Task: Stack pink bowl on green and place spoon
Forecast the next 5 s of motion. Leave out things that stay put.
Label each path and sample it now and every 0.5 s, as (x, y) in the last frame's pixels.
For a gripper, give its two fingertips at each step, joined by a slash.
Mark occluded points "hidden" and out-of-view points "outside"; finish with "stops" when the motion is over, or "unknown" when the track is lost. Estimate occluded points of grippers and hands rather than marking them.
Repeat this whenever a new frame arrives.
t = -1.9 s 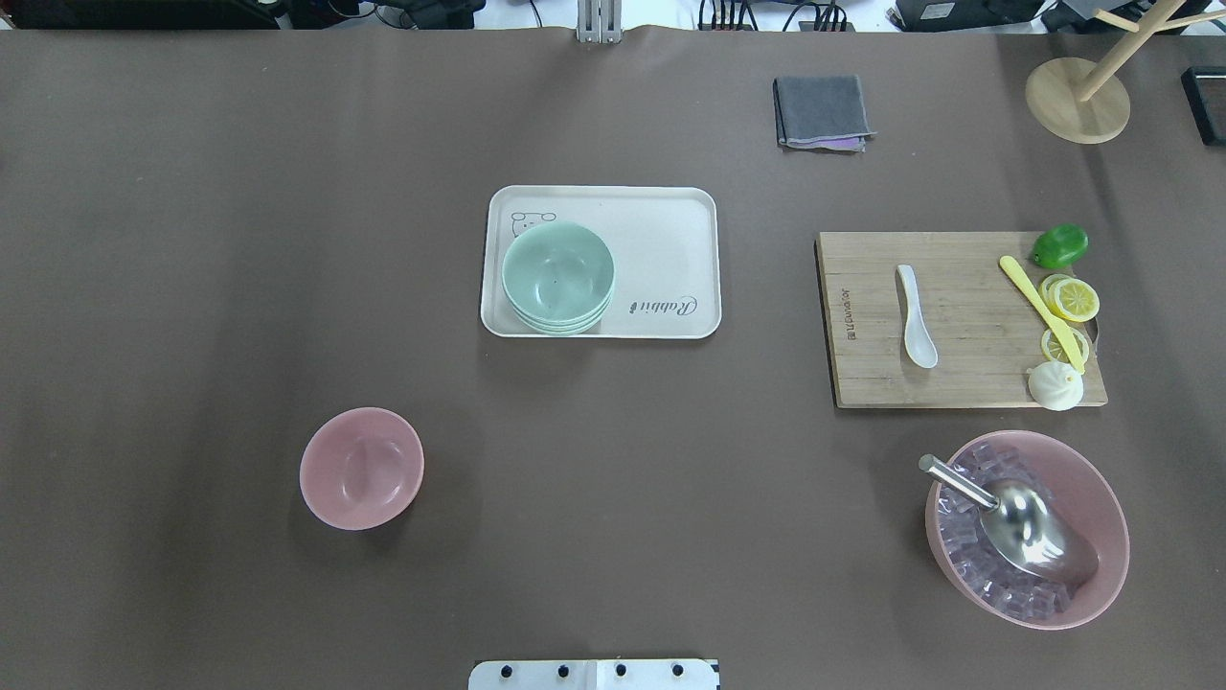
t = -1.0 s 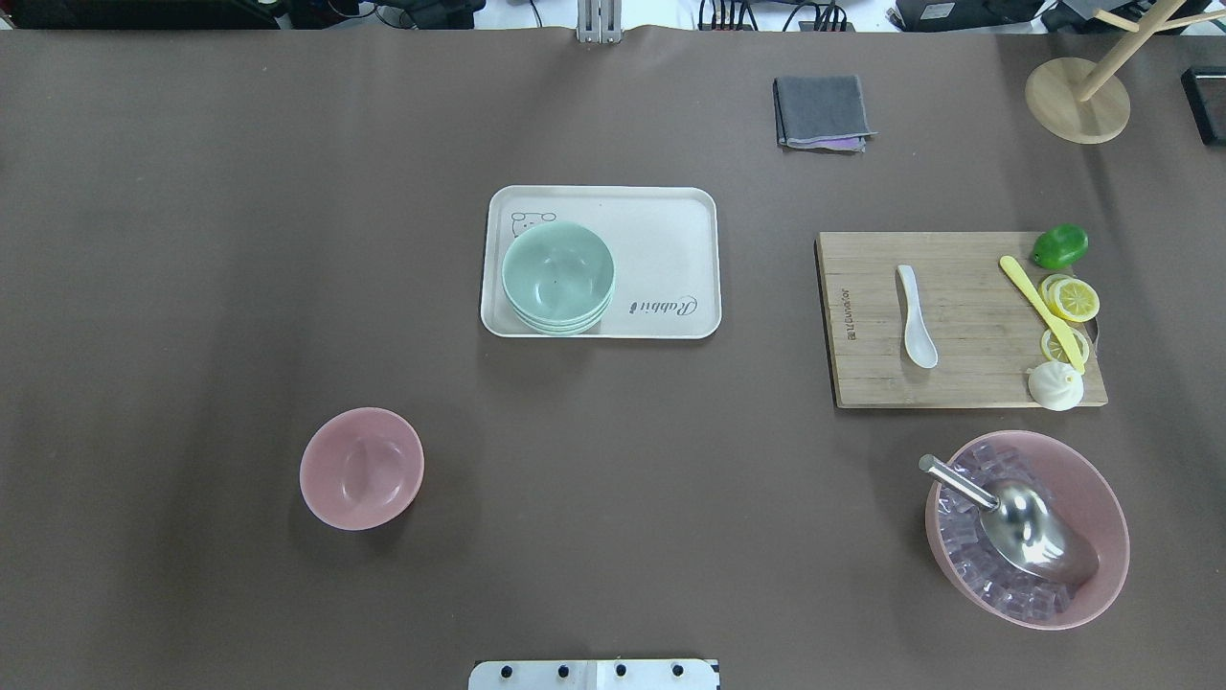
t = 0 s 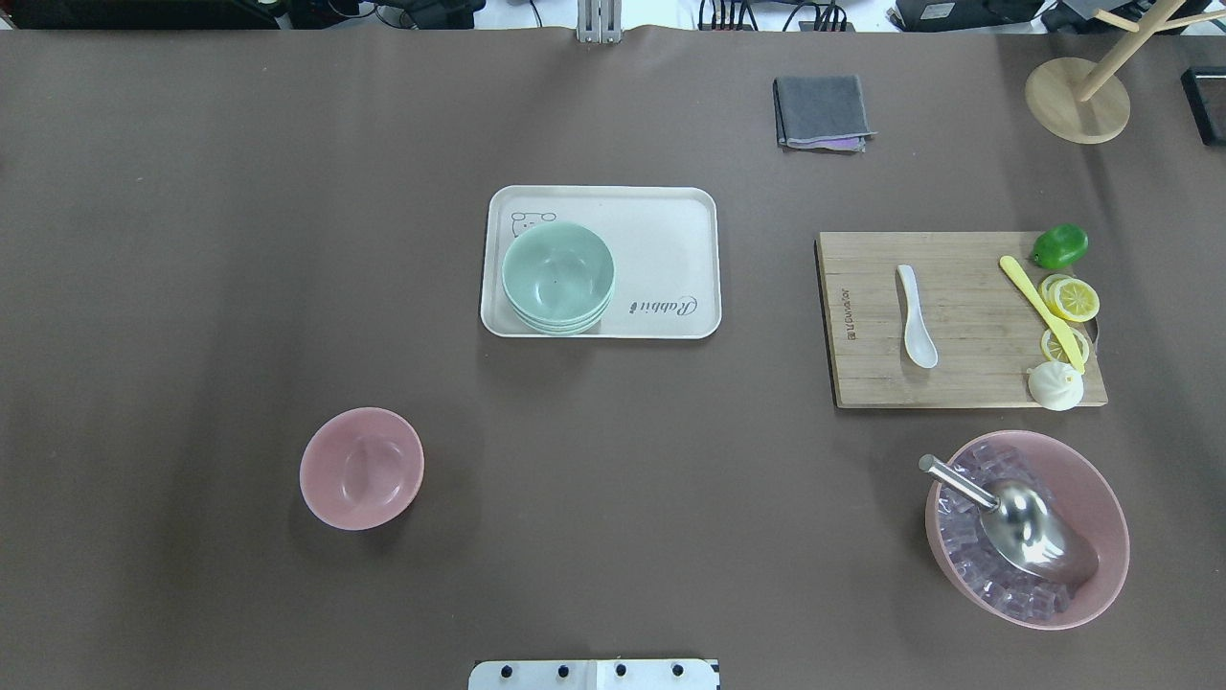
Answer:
small pink bowl: (362, 468) (362, 468) (362, 468) (362, 468) (362, 468) (362, 468) (362, 468) (365, 468) (371, 454) (368, 390) (365, 326)
robot's left gripper: outside outside outside outside (114, 255)/(190, 236) (284, 399)/(356, 380) (271, 438)/(341, 422) (291, 477)/(353, 466) (313, 483)/(325, 481) (274, 414)/(277, 413) (302, 345)/(304, 344)
robot's right gripper: outside outside outside outside outside outside (1101, 177)/(1176, 182) (993, 188)/(1067, 193) (958, 193)/(1032, 198) (919, 206)/(992, 210) (878, 257)/(948, 256)

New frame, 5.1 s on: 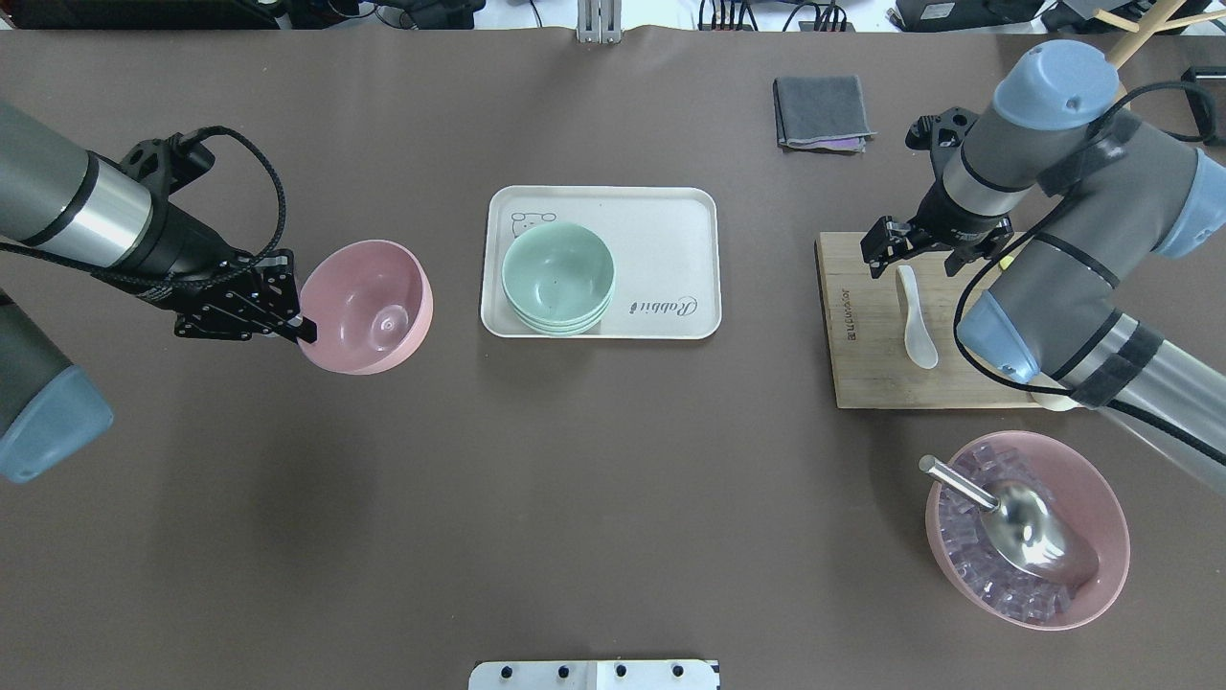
small pink bowl: (364, 307) (371, 300) (372, 299) (372, 299) (408, 274) (463, 236) (523, 241) (548, 260) (555, 270) stops
white soup spoon: (918, 322) (918, 322) (918, 322) (919, 326) (911, 294) (900, 251) (895, 243) (891, 239) (891, 238) (876, 227) (790, 187)
robot's left gripper: (310, 336)/(313, 335) (318, 329)/(321, 328) (318, 329)/(321, 328) (318, 329)/(321, 328) (324, 320)/(327, 319) (410, 266)/(412, 265) (473, 268)/(476, 267) (498, 286)/(501, 285) (506, 288)/(509, 287) (487, 283)/(534, 265) (396, 189)/(461, 152)
robot's right gripper: (877, 272)/(946, 270) (886, 295)/(948, 292) (897, 307)/(937, 305) (904, 308)/(916, 307) (896, 267)/(908, 266) (884, 227)/(896, 227) (879, 218)/(891, 219) (875, 215)/(887, 215) (875, 215)/(887, 215) (865, 206)/(877, 206) (784, 154)/(797, 156)

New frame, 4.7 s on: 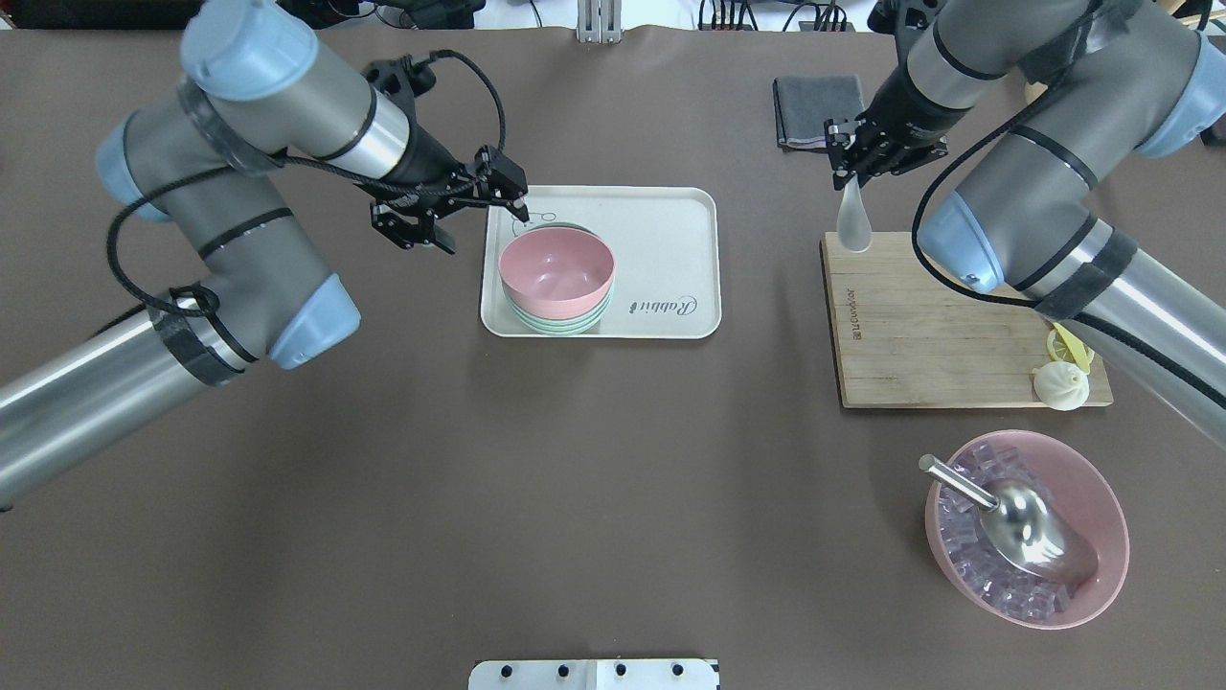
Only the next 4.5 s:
white soup spoon: (852, 207) (732, 178) (588, 190) (547, 226) (555, 243) (563, 255) stops
robot's left gripper: (457, 248)/(523, 219) (302, 153)/(366, 112) (139, 156)/(202, 123) (98, 161)/(161, 133) (85, 158)/(149, 131) outside/(54, 83) outside outside outside outside
robot's right gripper: (839, 184)/(851, 185) (719, 141)/(732, 144) (587, 154)/(599, 159) (551, 188)/(563, 192) (555, 214)/(601, 229) (665, 184)/(740, 197) (934, 176)/(1017, 166) outside outside outside

